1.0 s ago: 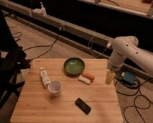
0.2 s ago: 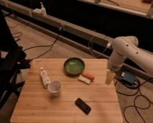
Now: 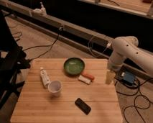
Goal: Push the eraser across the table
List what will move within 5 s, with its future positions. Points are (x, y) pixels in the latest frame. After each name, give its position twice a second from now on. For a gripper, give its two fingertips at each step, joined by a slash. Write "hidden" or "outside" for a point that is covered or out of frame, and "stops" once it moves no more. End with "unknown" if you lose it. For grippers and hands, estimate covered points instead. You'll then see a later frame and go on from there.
black eraser: (83, 106) (83, 106) (83, 106) (83, 106) (83, 106) (83, 106) (83, 106) (83, 106) (82, 105) (77, 106) (75, 106)
robot's right gripper: (108, 83)/(108, 69) (108, 83)/(108, 70) (107, 79)/(108, 74) (106, 81)/(105, 80) (99, 92)/(99, 91) (95, 101)/(94, 100) (95, 103)/(94, 102) (93, 104)/(93, 103) (91, 108)/(90, 107) (84, 108)/(84, 107) (77, 108)/(77, 107)

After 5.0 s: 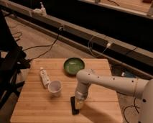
black eraser: (75, 106) (74, 105) (74, 105) (74, 105) (74, 105) (71, 103) (70, 103) (69, 103) (69, 103) (69, 103) (67, 103)
robot's right gripper: (77, 108)/(77, 107) (79, 105)/(79, 104) (87, 102)/(87, 101) (84, 103)/(84, 102) (80, 105)/(79, 104) (75, 105)/(75, 105) (67, 103)/(67, 102) (65, 98)/(65, 97) (79, 102)/(78, 101) (80, 104)/(79, 103) (72, 102)/(72, 101)

